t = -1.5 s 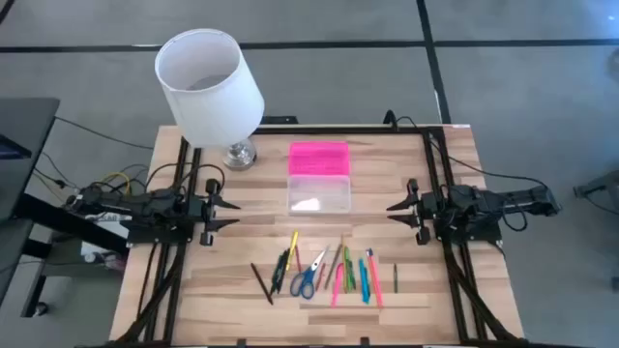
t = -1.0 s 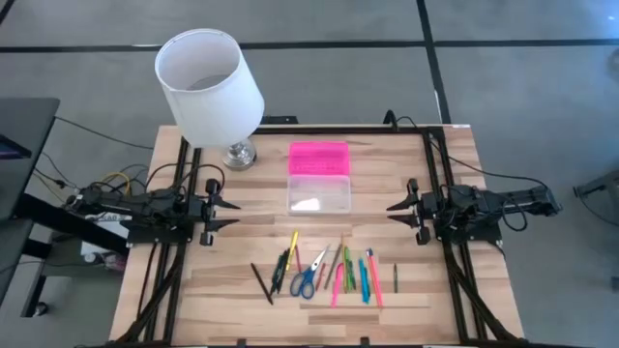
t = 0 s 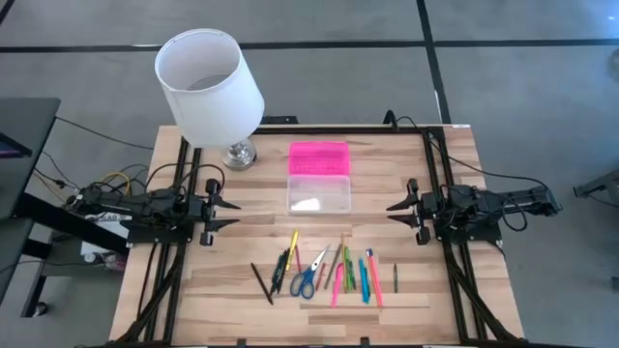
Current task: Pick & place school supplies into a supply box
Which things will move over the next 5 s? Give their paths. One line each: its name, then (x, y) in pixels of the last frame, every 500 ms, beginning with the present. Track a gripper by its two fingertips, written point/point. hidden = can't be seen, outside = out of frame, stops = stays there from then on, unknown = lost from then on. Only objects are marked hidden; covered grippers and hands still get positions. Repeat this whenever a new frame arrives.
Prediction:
robot's left gripper: (241, 210)/(240, 221) (241, 210)/(240, 221) (241, 210)/(238, 219) (238, 206)/(235, 212) (237, 204)/(232, 208) (239, 197)/(236, 202) (220, 184)/(215, 191) (213, 175)/(209, 183) (239, 199)/(235, 208) (256, 230)/(253, 239) (251, 258)/(247, 267)
robot's right gripper: (387, 216)/(386, 210) (387, 216)/(386, 210) (387, 216)/(386, 210) (388, 215)/(387, 209) (400, 199)/(397, 196) (401, 185)/(398, 183) (414, 177)/(411, 172) (401, 179)/(399, 172) (363, 193)/(362, 187) (342, 216)/(342, 211) (338, 235)/(339, 231)

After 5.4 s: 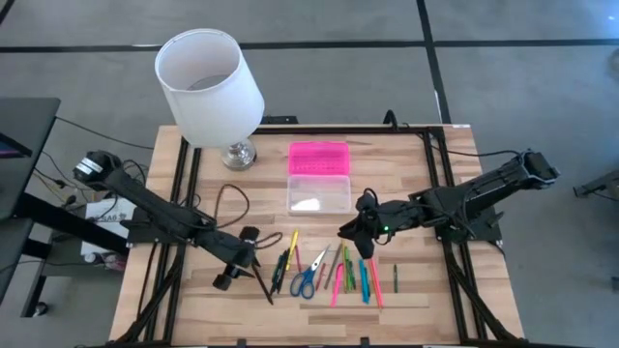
robot's left gripper: (260, 269)/(255, 278) (264, 277)/(258, 285) (266, 282)/(259, 289) (262, 276)/(256, 283) (260, 281)/(257, 284) (250, 283)/(248, 286) (245, 281)/(243, 284) (257, 279)/(252, 288) (261, 278)/(256, 286) (258, 281)/(254, 288) (251, 283)/(250, 286)
robot's right gripper: (338, 235)/(340, 231) (341, 242)/(342, 238) (344, 249)/(345, 244) stops

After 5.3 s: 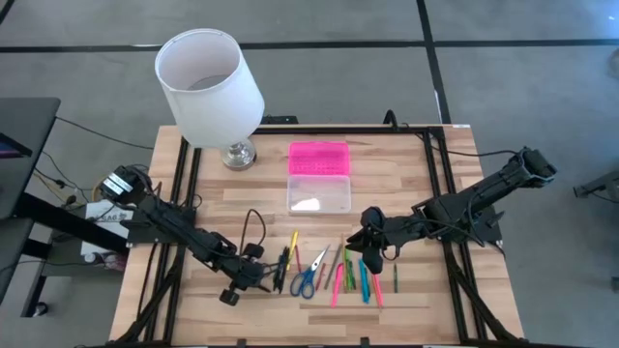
black pen: (251, 281) (243, 278) (236, 273) (232, 269) (234, 268) (244, 261) (284, 213) (306, 196) (319, 190) stops
robot's left gripper: (249, 284)/(248, 286) (243, 278)/(242, 279) (237, 267)/(237, 268) (231, 262)/(230, 264) (232, 263)/(232, 264) (250, 258)/(250, 258) (293, 209)/(293, 209) (314, 194)/(314, 194) (325, 188)/(325, 189) (322, 183)/(322, 188) (319, 185)/(318, 194)

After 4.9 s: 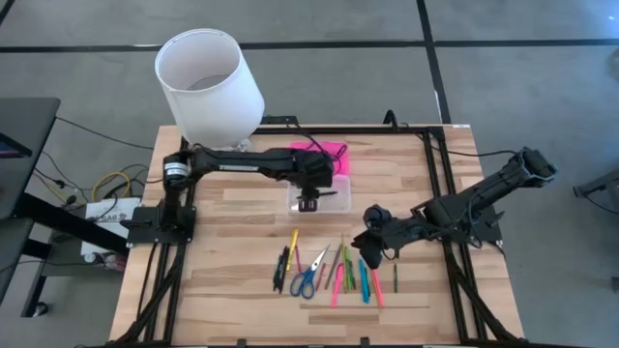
robot's left gripper: (319, 184)/(319, 193) (307, 179)/(306, 190) (297, 178)/(296, 188) (297, 178)/(296, 188) (298, 178)/(297, 188) (298, 181)/(297, 191) (296, 182)/(295, 192) (293, 184)/(292, 194) (284, 183)/(284, 194) (262, 184)/(264, 194) (252, 204)/(254, 212)
robot's right gripper: (352, 246)/(355, 241) (371, 261)/(375, 258) (392, 271)/(397, 271) (396, 282)/(401, 281) (395, 279)/(400, 278) (395, 277)/(401, 276) (397, 278)/(402, 277) (402, 278)/(403, 278) (398, 275)/(398, 275) (384, 266)/(384, 266) (371, 248)/(371, 248)

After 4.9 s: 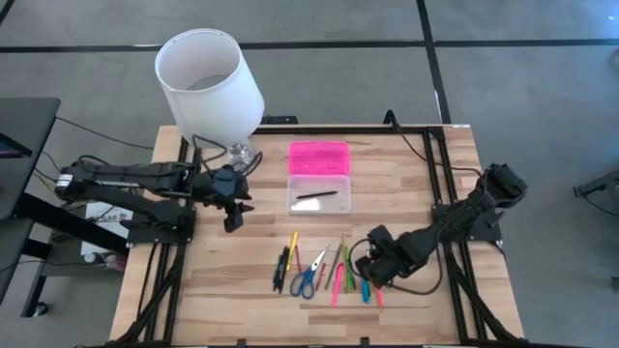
olive green crayon: (277, 269) (277, 269) (277, 269) (277, 269) (277, 269) (277, 269) (277, 269) hidden hidden hidden (232, 275)
robot's left gripper: (252, 200)/(254, 209) (258, 213)/(259, 222) (261, 210)/(263, 219) (260, 208)/(264, 216) (262, 207)/(266, 214) (266, 229)/(270, 235) (277, 260)/(281, 266) (282, 269)/(285, 276) (280, 271)/(284, 277) (274, 269)/(278, 275) (269, 264)/(273, 271)
robot's right gripper: (375, 254)/(375, 254) (352, 218)/(353, 218) (332, 191)/(332, 191) (326, 192)/(326, 192) (327, 188)/(328, 184) (325, 195)/(328, 187) (340, 201)/(341, 194) (347, 204)/(348, 196) stops

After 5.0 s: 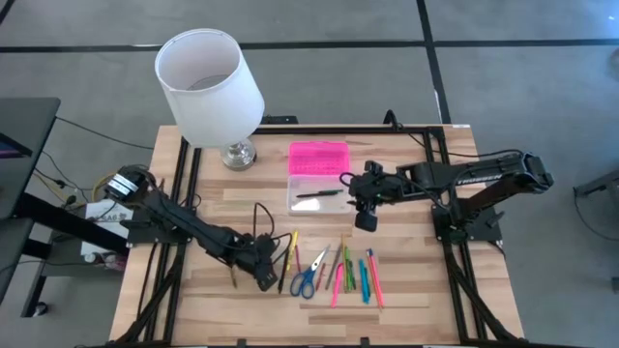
olive green crayon: (232, 275) (205, 285) hidden hidden hidden hidden hidden hidden hidden hidden hidden
robot's left gripper: (269, 264)/(273, 271) (212, 280)/(221, 282) (204, 292)/(211, 294) (195, 300)/(201, 304) (188, 297)/(193, 302) (181, 298)/(182, 305) (181, 296)/(180, 304) (182, 296)/(181, 303) (209, 286)/(210, 292) (200, 303)/(205, 308) (213, 309)/(220, 315)

